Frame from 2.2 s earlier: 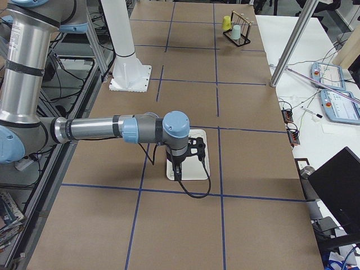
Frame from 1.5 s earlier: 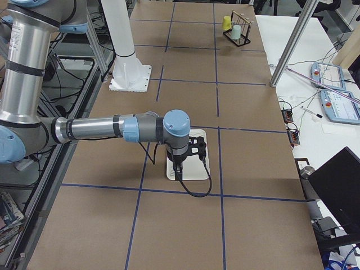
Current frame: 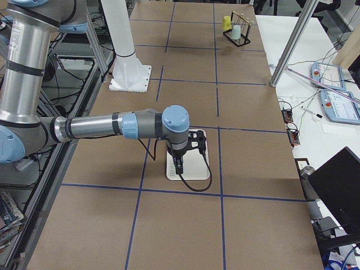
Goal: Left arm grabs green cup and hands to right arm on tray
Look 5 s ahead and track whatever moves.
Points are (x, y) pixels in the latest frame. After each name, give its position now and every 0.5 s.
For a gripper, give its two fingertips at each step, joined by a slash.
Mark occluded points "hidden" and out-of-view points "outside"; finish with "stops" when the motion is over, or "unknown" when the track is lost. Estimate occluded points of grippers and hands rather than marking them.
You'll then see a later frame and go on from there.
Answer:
pale green cup: (236, 32) (236, 32) (236, 32) (236, 32) (236, 32) (236, 32) (235, 32) (227, 33) (219, 35) (211, 36) (200, 38)
robot's left gripper: (206, 1)/(205, 5) (218, 10)/(219, 15) (230, 20)/(233, 26) (233, 24)/(236, 31) (235, 27)/(237, 34) (233, 30)/(236, 37) (235, 31)/(237, 36) (235, 15)/(237, 20) (225, 20)/(227, 23) (207, 39)/(211, 40) (191, 48)/(196, 45)
robot's right gripper: (177, 151)/(179, 170) (178, 151)/(180, 169) (177, 151)/(180, 170) (177, 152)/(180, 170) (177, 152)/(180, 171) (177, 152)/(179, 171) (176, 152)/(179, 171) (176, 151)/(179, 170) (179, 141)/(183, 159) (185, 120)/(189, 136) (187, 93)/(189, 109)

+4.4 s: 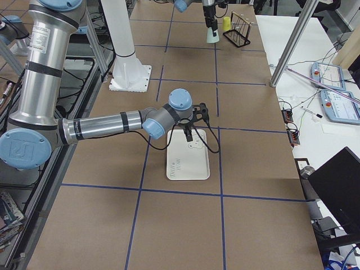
pale green cup: (213, 35) (202, 38) (192, 40) (187, 36) (185, 30) (184, 26) (183, 24) (182, 23) stops
robot's left gripper: (211, 35)/(214, 37) (193, 47)/(198, 46) (185, 44)/(190, 39) (184, 39)/(190, 32) (182, 34)/(188, 26) (178, 31)/(185, 23) (177, 32)/(184, 24) (176, 32)/(183, 24) stops
robot's right gripper: (185, 123)/(189, 139) (187, 100)/(189, 116) (183, 65)/(181, 81) (181, 39)/(177, 56) (176, 22)/(172, 38) (179, 17)/(175, 33) (183, 15)/(180, 31) (183, 15)/(180, 31) (182, 13)/(179, 30) (180, 14)/(177, 28) (178, 19)/(177, 23)

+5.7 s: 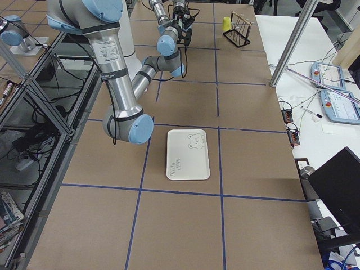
pale green cup: (180, 24) (180, 34) (179, 42) hidden hidden hidden (195, 144) (194, 144) (192, 145) stops
robot's left gripper: (173, 33)/(183, 21) (175, 34)/(185, 22) (177, 36)/(186, 25) (179, 37)/(188, 25) (185, 43)/(192, 33) (193, 51)/(197, 44) (195, 51)/(200, 45) (195, 51)/(200, 45) (197, 51)/(201, 45) (199, 48)/(203, 46) (196, 33)/(196, 37)
robot's right gripper: (176, 21)/(176, 22) (176, 28)/(176, 28) (180, 45)/(180, 46) (191, 72)/(190, 72) (202, 105)/(202, 105) (201, 129)/(201, 129) (194, 139)/(194, 140) (192, 142)/(192, 142) (191, 141)/(191, 141) (190, 134)/(191, 140) (192, 118)/(194, 131)

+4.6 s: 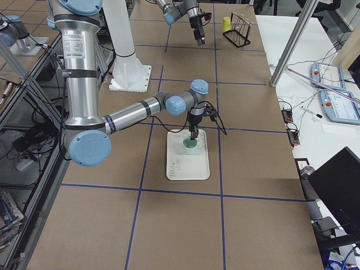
robot's left gripper: (199, 47)/(202, 46) (196, 32)/(196, 36) (199, 16)/(196, 22) outside/(199, 5) outside/(194, 2) outside/(189, 2) outside outside outside outside outside
robot's right gripper: (190, 132)/(192, 139) (193, 117)/(195, 130) (193, 118)/(193, 134) (176, 139)/(177, 157) (170, 147)/(170, 165) (170, 147)/(170, 165) (177, 149)/(177, 168) (178, 148)/(179, 167) (178, 149)/(179, 167) (179, 147)/(180, 165) (180, 143)/(181, 161)

